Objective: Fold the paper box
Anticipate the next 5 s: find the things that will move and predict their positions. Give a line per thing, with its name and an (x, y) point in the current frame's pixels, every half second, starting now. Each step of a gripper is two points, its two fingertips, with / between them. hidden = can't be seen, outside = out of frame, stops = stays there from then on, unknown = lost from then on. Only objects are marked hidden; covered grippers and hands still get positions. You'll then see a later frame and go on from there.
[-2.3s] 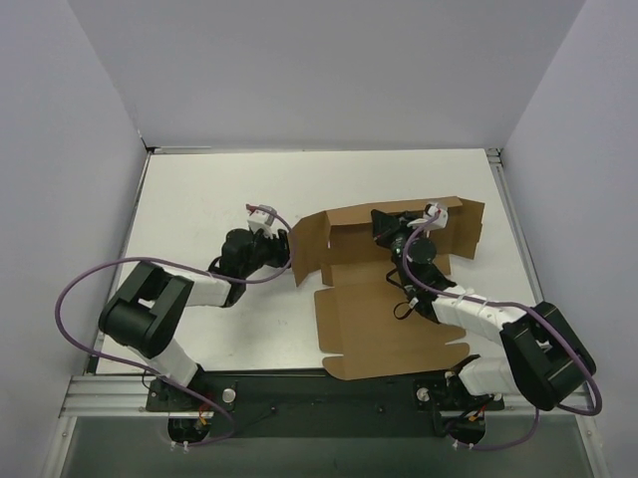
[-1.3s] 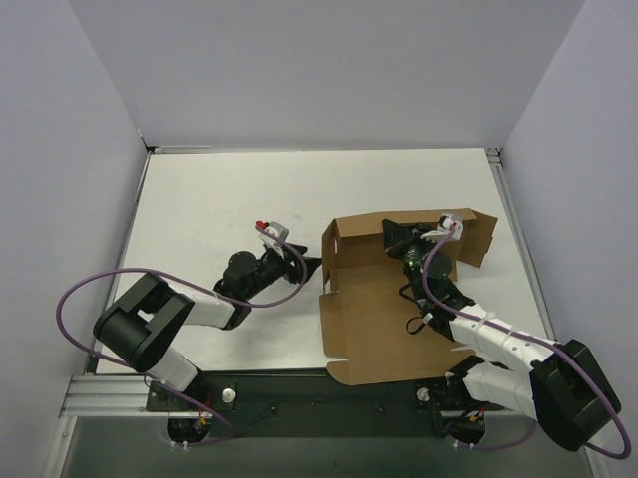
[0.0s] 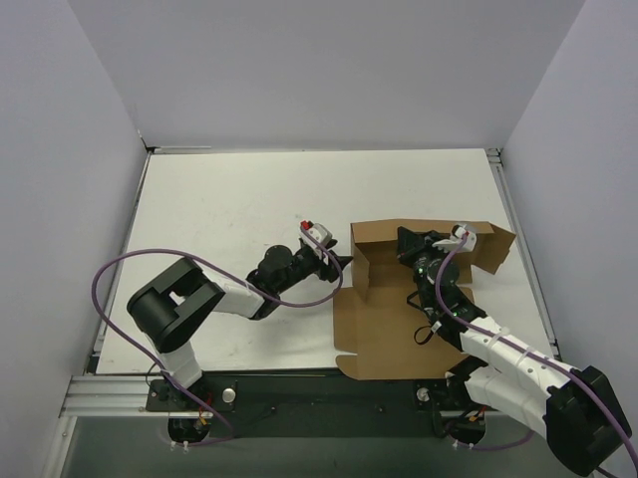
brown cardboard box: (416, 292) (418, 292) (419, 292) (420, 292) (418, 292) (409, 293) (403, 294) (398, 296) (370, 296) (330, 294) (318, 297)
robot's left gripper: (336, 241)/(352, 256) (338, 241)/(355, 258) (340, 245)/(359, 264) (345, 244)/(364, 265) (346, 239)/(368, 256) (342, 235)/(360, 245) (344, 233)/(352, 237) (345, 232)/(352, 235) (314, 233)/(320, 236) (283, 233)/(287, 235) (280, 233)/(284, 234)
robot's right gripper: (401, 229)/(401, 229) (402, 229)/(403, 229) (403, 229)/(403, 229) (403, 229)/(403, 229) (403, 229)/(403, 229) (398, 233)/(399, 233) (398, 235)/(398, 235) (400, 237)/(401, 237) (397, 230)/(418, 242) (427, 226)/(457, 238) (416, 270)/(443, 276)

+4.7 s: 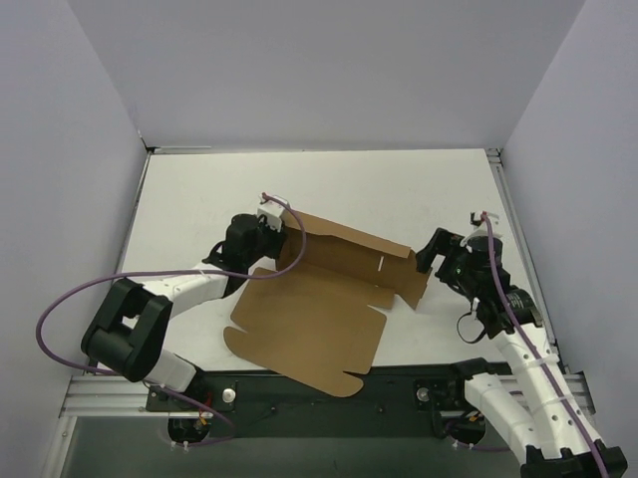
robot's left gripper: (282, 233)/(286, 235) (281, 233)/(284, 235) (281, 233)/(285, 235) (280, 233)/(283, 235) (277, 232)/(280, 234) (277, 232)/(280, 233) (278, 239)/(281, 240) (278, 243)/(280, 244) (278, 244)/(280, 244) (275, 245)/(278, 245) (272, 250)/(274, 251)
robot's right gripper: (419, 253)/(449, 262) (412, 272)/(438, 277) (411, 275)/(415, 276) (412, 278)/(412, 278) (412, 278)/(412, 278) (412, 277)/(412, 277) (413, 252)/(438, 258) (393, 250)/(414, 259) (395, 244)/(418, 253) (390, 245)/(412, 253) (384, 240)/(407, 249)

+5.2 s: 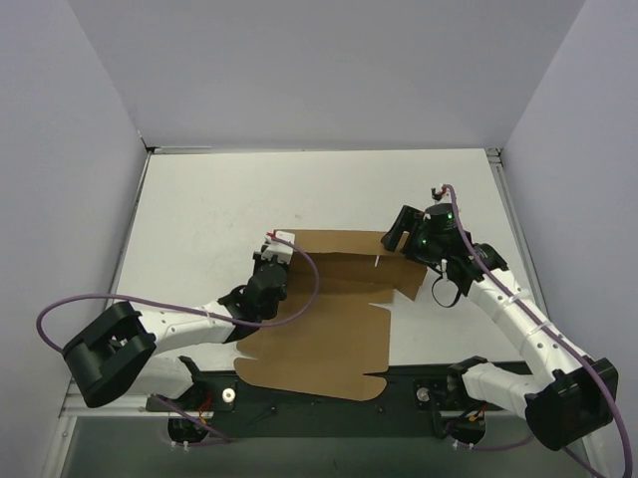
brown cardboard box: (324, 308) (332, 310) (332, 310) (336, 310) (340, 311) (340, 313) (340, 311) (340, 313) (329, 312) (325, 312) (320, 313)
robot's left gripper: (271, 253)/(274, 253) (272, 259)/(275, 260) (271, 262)/(274, 262) (270, 264)/(273, 265) (275, 265)/(278, 266) (278, 266)/(281, 266) (278, 266)/(281, 266) (280, 265)/(283, 266) (272, 258)/(275, 258) (267, 258)/(270, 258) (263, 258)/(266, 259)
robot's right gripper: (383, 240)/(406, 248) (380, 241)/(404, 248) (374, 241)/(399, 247) (363, 233)/(384, 242) (358, 236)/(376, 244) (369, 239)/(377, 248) (372, 238)/(372, 239) (374, 235)/(375, 240) (380, 261)/(397, 270) (375, 283)/(396, 290) (377, 274)/(394, 280)

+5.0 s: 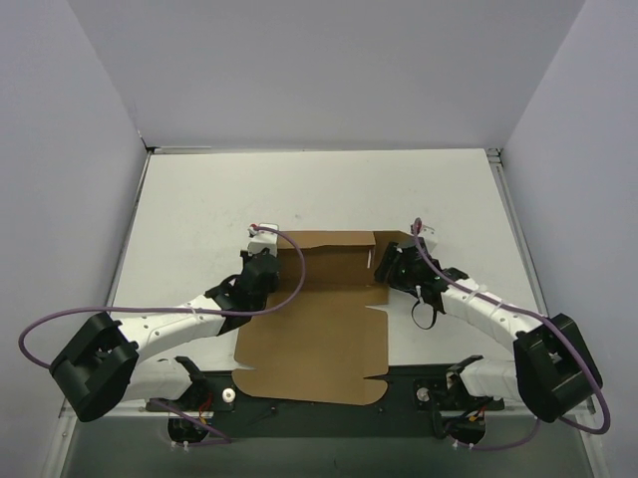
robot's right gripper: (376, 274)/(393, 280) (368, 284)/(387, 286) (377, 296)/(393, 298) (378, 296)/(393, 300) (374, 294)/(380, 294) (364, 290)/(370, 290) (359, 290)/(370, 290) (357, 292)/(368, 293) (353, 294)/(363, 295) (355, 296)/(364, 297) (357, 291)/(375, 295)

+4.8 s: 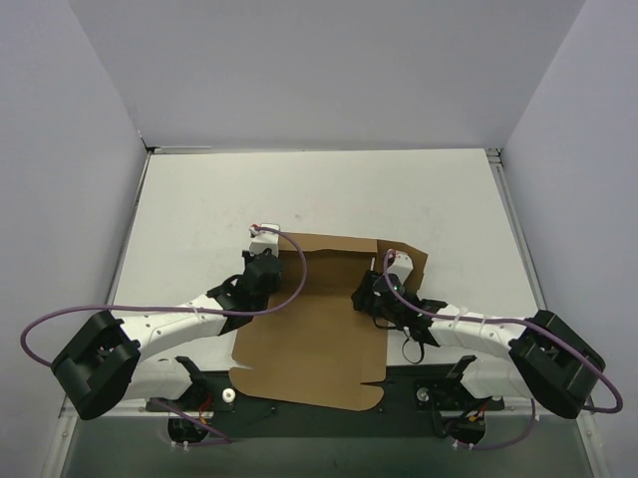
robot's right gripper: (354, 296)/(367, 298) (375, 294)/(392, 299) (402, 299)/(408, 302) (389, 299)/(391, 300) (369, 298)/(371, 298) (372, 286)/(377, 287) (397, 290)/(400, 292) (377, 288)/(379, 289) (386, 286)/(392, 288) (382, 283)/(385, 284) (387, 279)/(389, 280)

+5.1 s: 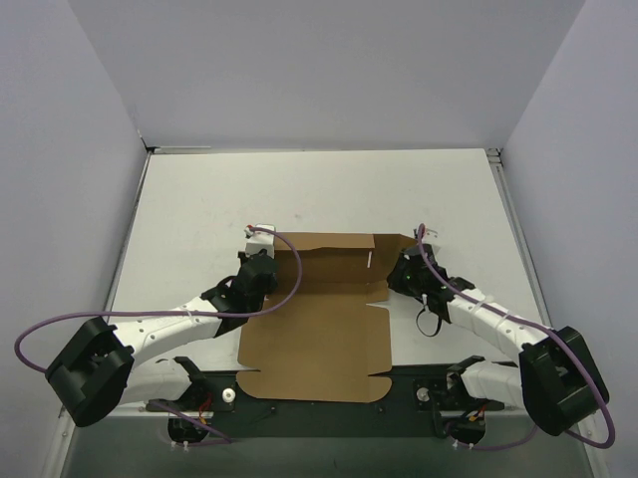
robot's right gripper: (388, 278)/(390, 279) (385, 286)/(387, 286) (385, 291)/(387, 291) (391, 288)/(393, 288) (386, 289)/(387, 289) (387, 287)/(388, 287) (392, 286)/(394, 286) (388, 282)/(389, 282) (381, 268)/(396, 270) (377, 295)/(394, 298) (374, 293)/(386, 296)

